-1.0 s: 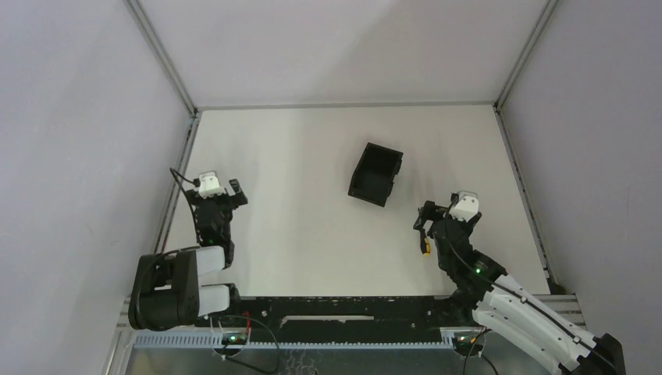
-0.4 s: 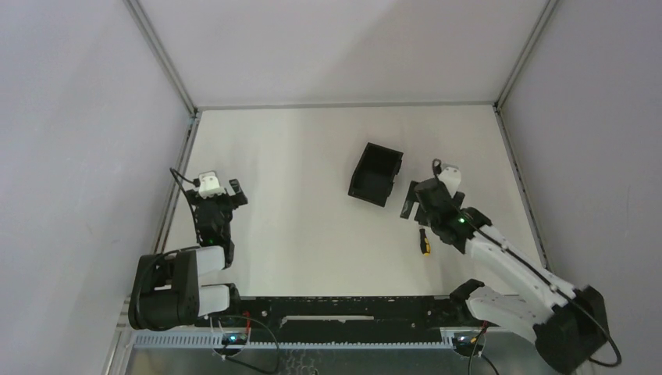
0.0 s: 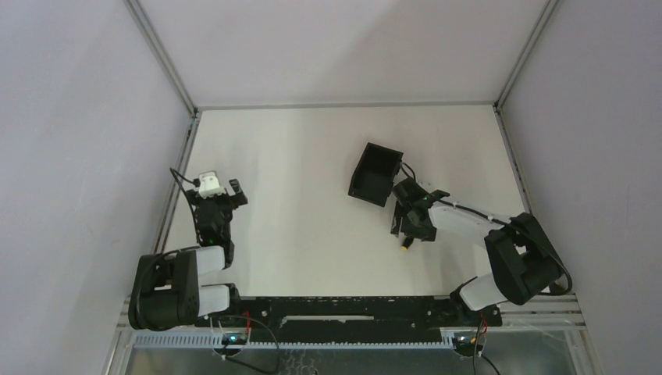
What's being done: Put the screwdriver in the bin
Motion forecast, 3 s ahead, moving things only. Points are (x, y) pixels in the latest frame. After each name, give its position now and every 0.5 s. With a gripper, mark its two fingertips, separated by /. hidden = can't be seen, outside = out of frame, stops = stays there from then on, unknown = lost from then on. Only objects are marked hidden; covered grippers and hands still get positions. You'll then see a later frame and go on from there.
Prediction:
black and yellow screwdriver: (412, 234) (411, 222) (394, 188) (379, 175) (378, 181) stops
right gripper: (394, 233)/(428, 239) (403, 222)/(419, 225) (390, 188)/(399, 190) (372, 174)/(384, 175) (367, 180)/(381, 178) (385, 175)/(415, 178) (415, 185)/(457, 186)

